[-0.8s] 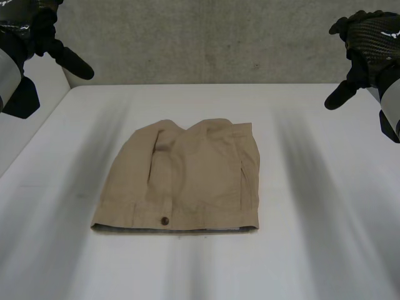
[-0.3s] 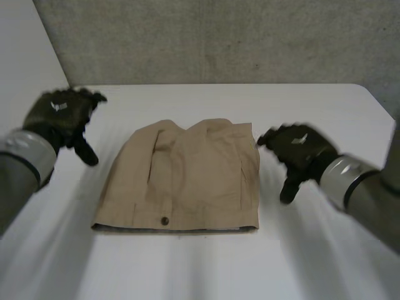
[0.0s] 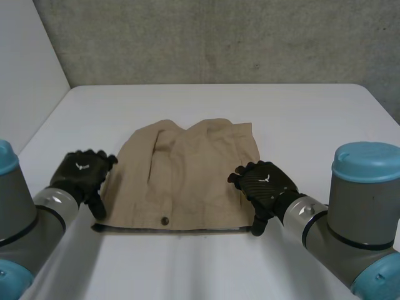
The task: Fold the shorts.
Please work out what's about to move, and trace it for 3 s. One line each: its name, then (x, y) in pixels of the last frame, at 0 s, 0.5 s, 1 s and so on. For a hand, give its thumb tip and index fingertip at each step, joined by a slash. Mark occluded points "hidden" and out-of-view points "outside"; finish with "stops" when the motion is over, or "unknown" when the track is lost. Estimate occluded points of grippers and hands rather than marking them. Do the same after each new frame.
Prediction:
khaki shorts: (182, 180) (186, 172) (128, 151) (159, 201) (171, 214) stops
left robot hand: (101, 216)/(116, 159) (104, 176)/(101, 130) (196, 128)/(214, 74) (227, 152)/(254, 82) (169, 195)/(205, 133) (111, 223)/(153, 171) (120, 196)/(152, 140)
right robot hand: (256, 233)/(229, 179) (265, 223)/(241, 168) (297, 191)/(281, 135) (309, 182)/(296, 126) (297, 195)/(279, 139) (278, 215)/(256, 162) (259, 243)/(235, 201)

